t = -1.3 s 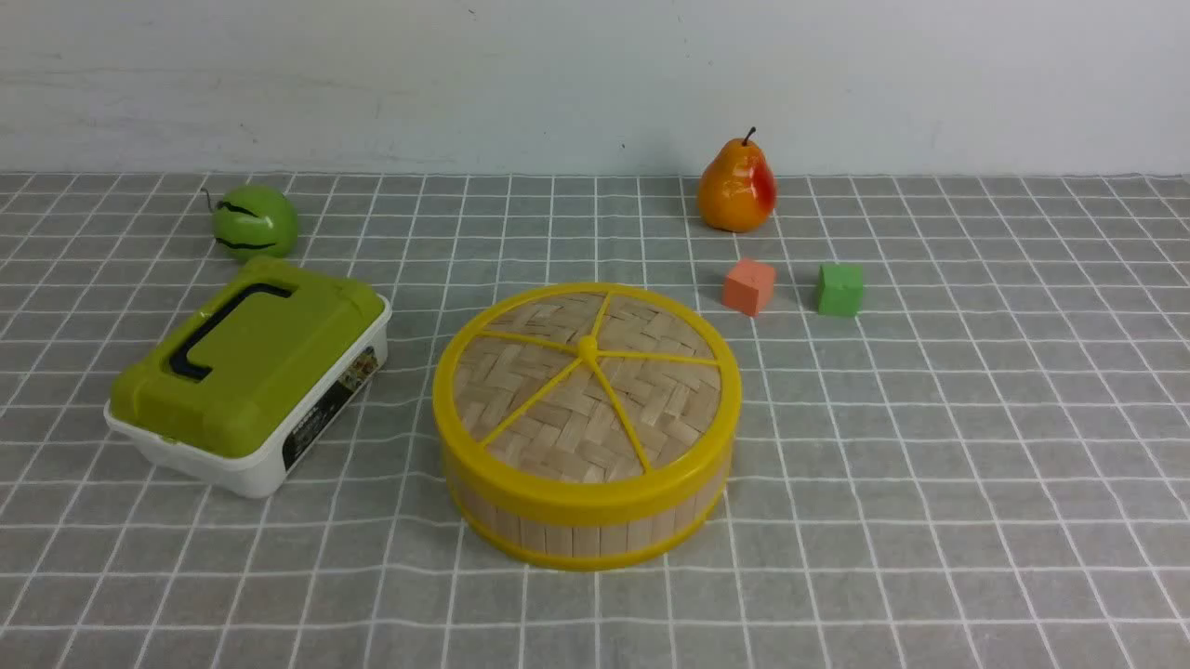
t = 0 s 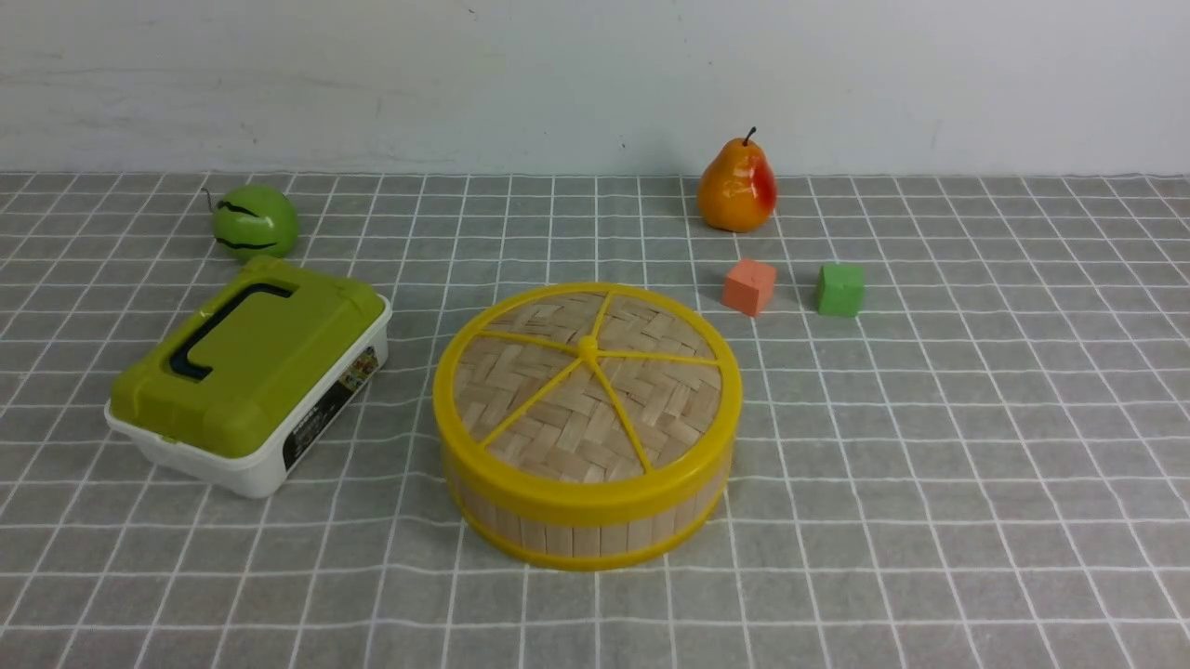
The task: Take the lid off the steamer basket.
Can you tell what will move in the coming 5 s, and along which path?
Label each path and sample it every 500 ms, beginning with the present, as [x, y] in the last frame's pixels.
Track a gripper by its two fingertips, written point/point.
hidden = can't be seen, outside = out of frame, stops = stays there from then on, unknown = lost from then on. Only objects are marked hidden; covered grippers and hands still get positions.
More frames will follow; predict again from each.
woven steamer lid with yellow rim: [588, 396] [588, 396] [588, 396] [588, 396] [588, 396] [588, 396] [588, 396] [588, 396] [588, 396] [678, 294] [790, 296]
robot's right gripper: outside outside outside outside outside [1053, 341]/[1056, 339] [751, 256]/[754, 253] [567, 320]/[619, 285] [564, 360]/[597, 341] [605, 259]/[616, 252] [949, 180]/[964, 170]

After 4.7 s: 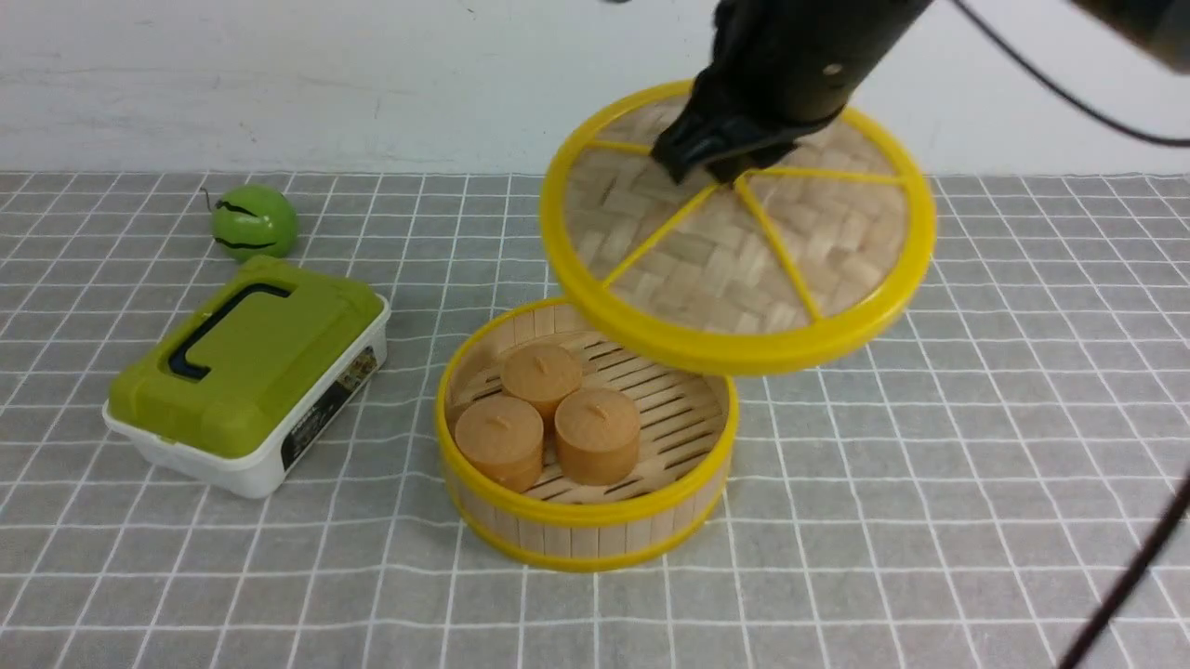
woven steamer lid with yellow rim: [738, 227] [824, 342] [911, 458] [928, 481] stops
robot's right gripper: [723, 154]/[736, 145] [992, 314]/[1006, 307] [925, 428]/[940, 424] [973, 321]/[1042, 303] outside outside outside outside outside stops

